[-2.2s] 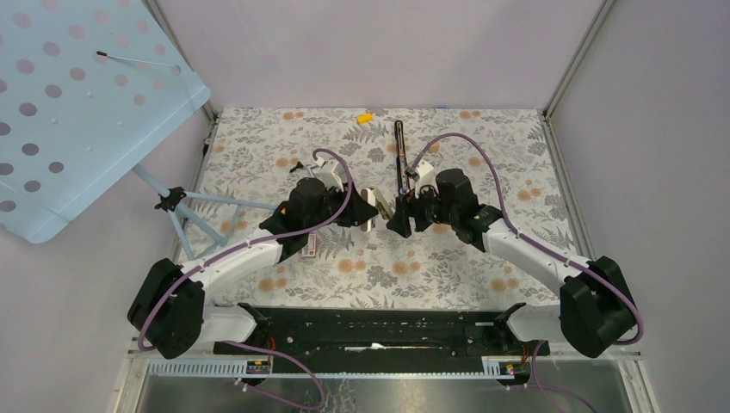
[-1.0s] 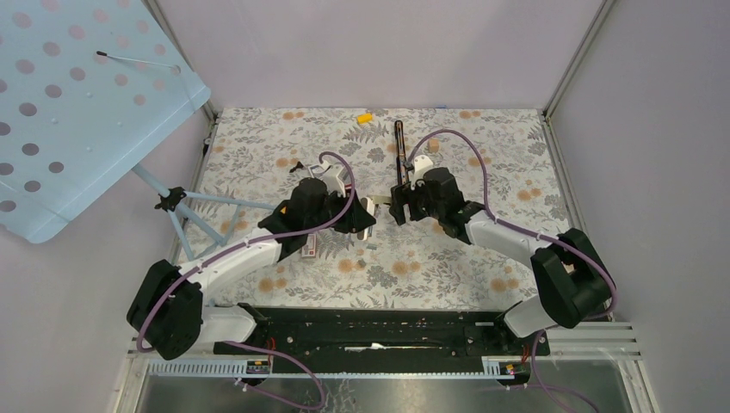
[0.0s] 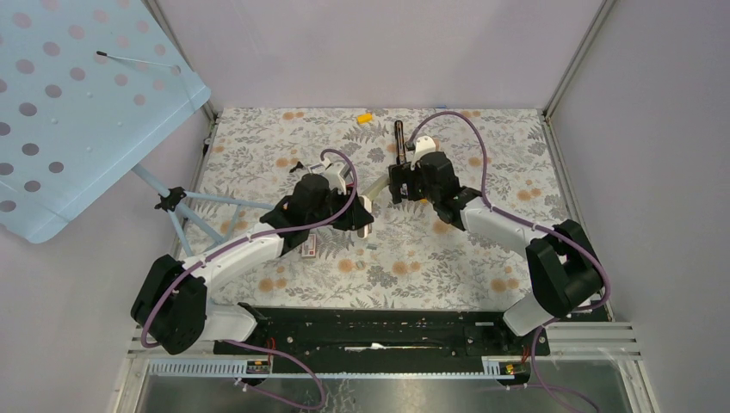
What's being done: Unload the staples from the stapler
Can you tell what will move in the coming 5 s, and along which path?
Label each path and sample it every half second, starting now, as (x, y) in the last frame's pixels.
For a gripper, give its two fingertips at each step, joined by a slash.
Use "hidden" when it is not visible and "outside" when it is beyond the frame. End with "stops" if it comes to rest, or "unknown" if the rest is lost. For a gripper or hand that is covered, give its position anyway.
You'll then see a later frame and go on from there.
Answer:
white and beige stapler: (372, 204) (372, 201) (373, 197) (368, 178) (367, 172) (365, 170) (365, 169) (364, 167) (369, 159) (393, 140) (409, 145)
robot's left gripper: (366, 217)/(373, 219) (366, 221)/(374, 223) (369, 211)/(375, 213) (368, 193)/(371, 198) (370, 188)/(371, 194) (368, 184)/(370, 191) (368, 184)/(370, 191) (366, 182)/(368, 188) (364, 178)/(372, 197) (332, 182)/(356, 183) (311, 190)/(340, 187)
robot's right gripper: (391, 186)/(419, 177) (394, 196)/(422, 186) (401, 202)/(428, 194) (390, 195)/(404, 182) (381, 181)/(382, 162) (364, 181)/(364, 163) (355, 183)/(354, 170) (353, 177)/(353, 176) (357, 169)/(357, 166) (387, 145)/(392, 144) (423, 159)/(428, 159)

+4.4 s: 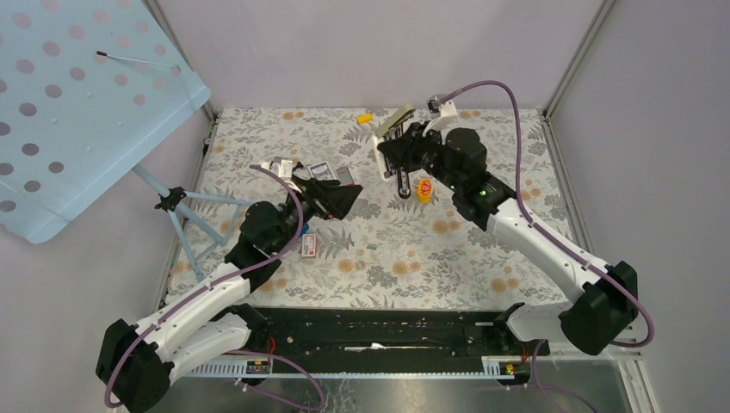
white and beige stapler: (390, 139) (406, 144) (420, 148) (421, 148) (422, 148) (423, 148) (423, 148) (423, 148) (423, 148) hidden (423, 148)
robot's left gripper: (340, 180)/(361, 184) (314, 188)/(342, 185) (303, 194)/(334, 191) (300, 193)/(332, 191) (301, 193)/(332, 191) (302, 194)/(333, 193) (303, 196)/(335, 193) (295, 199)/(327, 191) (298, 207)/(329, 197) (286, 199)/(315, 186) (281, 198)/(310, 187)
robot's right gripper: (381, 144)/(385, 144) (420, 159)/(425, 159) (417, 149)/(422, 148) (414, 148)/(419, 147) (420, 153)/(425, 152) (416, 153)/(428, 152) (416, 141)/(436, 140) (439, 128)/(469, 136) (440, 162)/(467, 174) (413, 163)/(441, 171) (356, 165)/(374, 163)

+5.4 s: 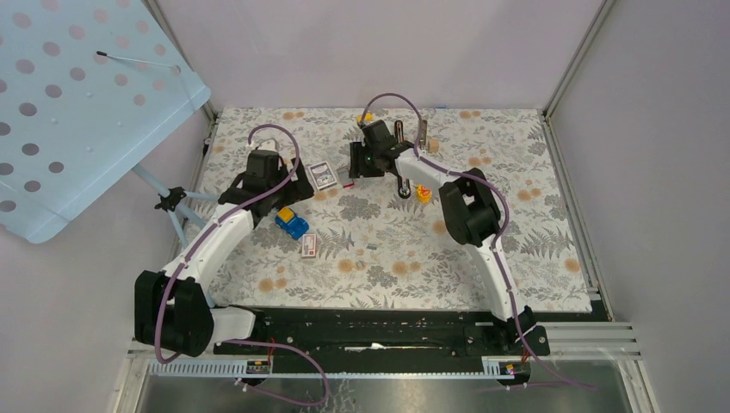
red-edged tray of staples: (344, 177) (344, 177) (344, 177) (345, 178) (350, 183) (365, 201) (374, 213) (379, 220) stops
robot's right gripper: (350, 176)/(364, 175) (348, 175)/(357, 175) (350, 175)/(353, 175) (350, 175)/(351, 175) (355, 179)/(355, 179) (368, 196)/(368, 196) (377, 208)/(377, 208) (381, 217)/(381, 217) (384, 220)/(384, 219) (377, 204)/(381, 199) (379, 208)/(379, 208)

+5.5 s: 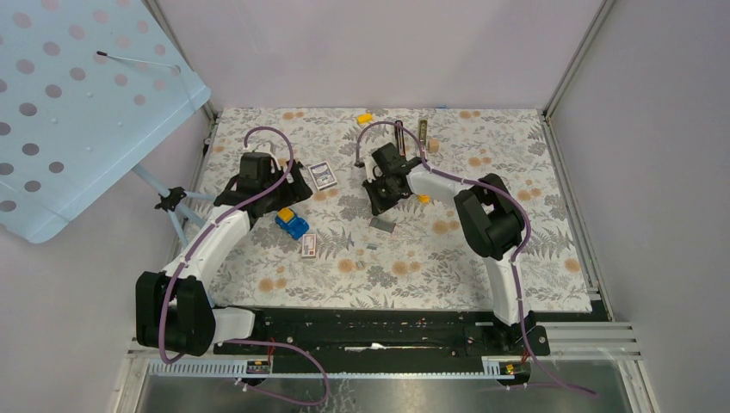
robot's right gripper: (374, 214)/(374, 214) (374, 216)/(374, 216) (374, 218)/(374, 218) (369, 196)/(371, 195) (378, 239)/(382, 235) (377, 243)/(382, 232) (382, 263)/(385, 244) (378, 259)/(380, 241) (374, 252)/(375, 239) (372, 251)/(373, 241) (369, 250)/(370, 243)

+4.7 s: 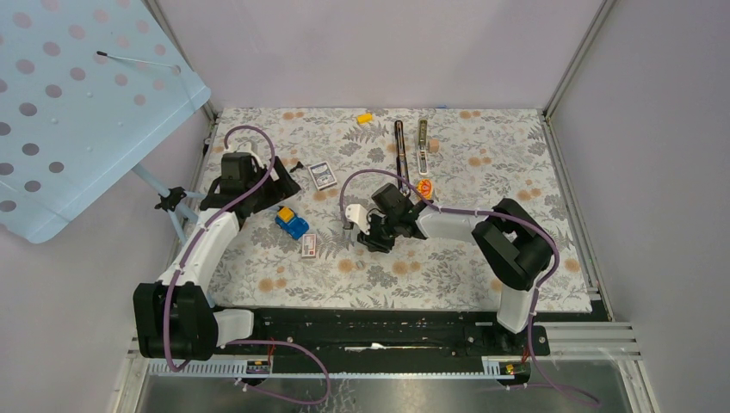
robot's right gripper: (370, 250)/(370, 242) (370, 251)/(370, 244) (370, 249)/(370, 246) (368, 246)/(369, 243) (371, 228)/(373, 226) (380, 220)/(383, 219) stops

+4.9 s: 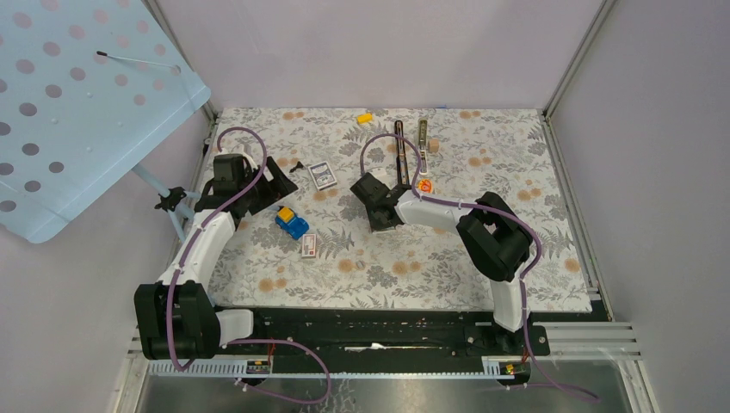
robot's right gripper: (378, 224)/(385, 222) (375, 218)/(385, 215) (368, 217)/(390, 214) (369, 226)/(387, 223) (370, 228)/(384, 225) (370, 227)/(382, 224) (365, 221)/(380, 217) (350, 257)/(366, 250) (354, 267)/(367, 260) (356, 267)/(362, 263) (357, 263)/(361, 261)

